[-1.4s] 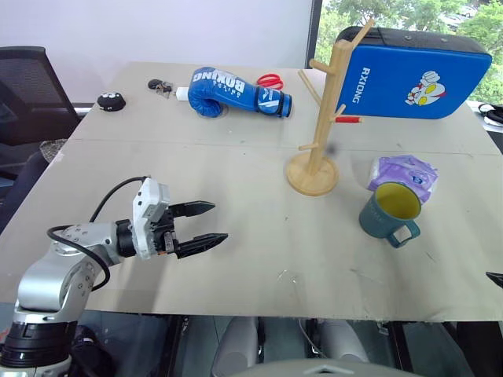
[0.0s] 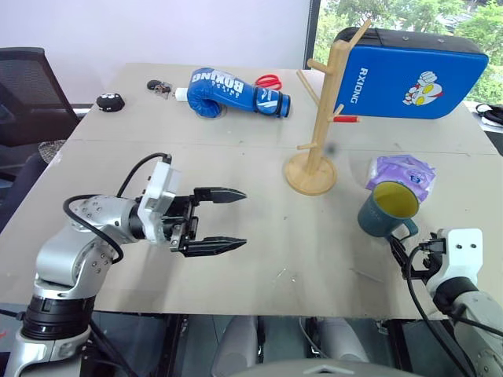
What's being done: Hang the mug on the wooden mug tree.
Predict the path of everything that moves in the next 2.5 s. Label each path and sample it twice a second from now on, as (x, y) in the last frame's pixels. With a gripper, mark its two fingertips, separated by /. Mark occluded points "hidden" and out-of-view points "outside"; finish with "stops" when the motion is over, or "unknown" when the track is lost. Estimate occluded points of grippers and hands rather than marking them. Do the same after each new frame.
teal mug with yellow interior: (388, 211) (388, 214) (389, 213) (382, 207) (361, 147) (340, 138)
left gripper: (247, 196)/(247, 241) (249, 189)/(252, 233) (251, 184)/(255, 227) (248, 185)/(255, 227) (233, 174)/(242, 213) (207, 170)/(220, 210)
right gripper: (390, 235)/(431, 232) (408, 225)/(421, 221) (412, 219)/(418, 213) (408, 200)/(411, 193) (386, 124)/(388, 119) (362, 114)/(365, 108)

